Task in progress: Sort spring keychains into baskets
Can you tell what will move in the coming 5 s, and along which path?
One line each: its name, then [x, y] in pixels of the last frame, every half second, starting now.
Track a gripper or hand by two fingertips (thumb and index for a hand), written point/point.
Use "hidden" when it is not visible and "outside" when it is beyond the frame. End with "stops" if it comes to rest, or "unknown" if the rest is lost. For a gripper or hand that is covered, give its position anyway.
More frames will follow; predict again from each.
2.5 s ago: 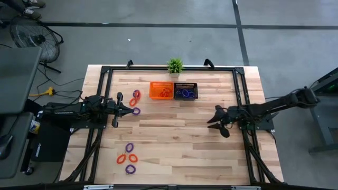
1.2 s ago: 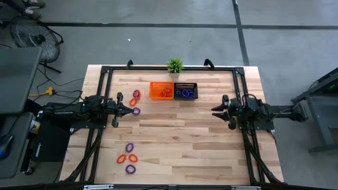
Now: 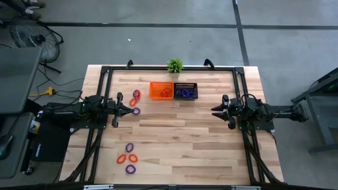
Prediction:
robot's left gripper: [134, 111]/[134, 111] [134, 111]/[134, 111] [134, 110]/[134, 110] [132, 97]/[132, 97] [134, 93]/[136, 96] [133, 93]/[137, 96] [134, 91]/[138, 94] stops

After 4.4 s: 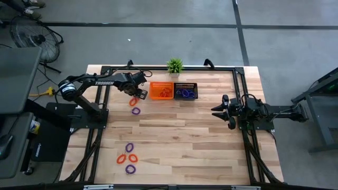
robot's left gripper: [134, 91]/[138, 93] [136, 92]/[137, 93] [136, 93]/[137, 93] [136, 90]/[136, 91] [135, 90]/[135, 90] [136, 91]/[140, 93] [137, 92]/[142, 95] [137, 93]/[142, 95] [138, 93]/[140, 94] [140, 96]/[141, 97] [140, 97]/[141, 98]

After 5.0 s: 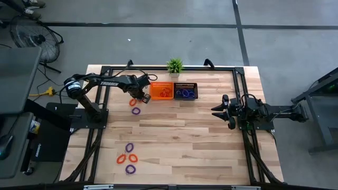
orange spring keychain: [139, 97] hidden [140, 93] [150, 88] [155, 89] [156, 91] stops
robot's left gripper: [140, 97]/[141, 98] [137, 98]/[137, 98] [140, 92]/[140, 92] [150, 87]/[150, 87] [155, 85]/[155, 85] [155, 82]/[155, 86] [146, 85]/[148, 90] [136, 85]/[138, 90] [132, 84]/[134, 88] [134, 86]/[135, 90] [136, 86]/[137, 90]

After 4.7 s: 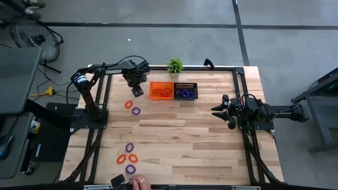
purple spring keychain: [137, 92] [137, 92] [137, 92] [137, 92] [137, 88] [154, 86] [178, 89] [182, 92] stops
human hand: [135, 182]/[129, 180] [136, 180]/[130, 179] [136, 180]/[131, 178] [134, 181]/[129, 179] [124, 189]/[119, 186] outside outside outside outside outside outside
robot's left gripper: [135, 86]/[136, 90] [135, 87]/[137, 91] [136, 88]/[137, 91] [136, 89]/[136, 90] [136, 85]/[136, 85] [154, 83]/[154, 84] [174, 83]/[175, 83] [179, 86]/[180, 87] [174, 86]/[177, 90] [158, 90]/[160, 94] [140, 103]/[141, 107]

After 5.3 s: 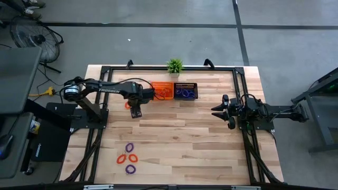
purple spring keychain: [136, 111] hidden [136, 111] hidden hidden hidden hidden [137, 110] [145, 108] [152, 105] [166, 100]
robot's left gripper: [135, 104]/[136, 108] [138, 104]/[137, 109] [140, 104]/[137, 108] [140, 106]/[137, 109] [139, 107]/[137, 111] [141, 108]/[138, 112] [141, 109]/[139, 112] [140, 111]/[140, 112] [142, 109]/[141, 110] [147, 106]/[147, 106] [168, 91]/[168, 92]

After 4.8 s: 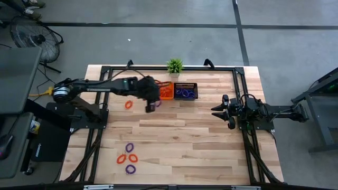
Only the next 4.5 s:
purple spring keychain: [157, 103] [179, 94] hidden hidden [184, 91] stops
robot's left gripper: [160, 98]/[160, 99] [180, 85]/[181, 86] [185, 84]/[186, 84] [182, 83]/[185, 87] [172, 89]/[174, 94] [139, 101]/[142, 105] [127, 103]/[130, 107] [129, 104]/[133, 108] [128, 108]/[131, 111] [129, 111]/[130, 112]

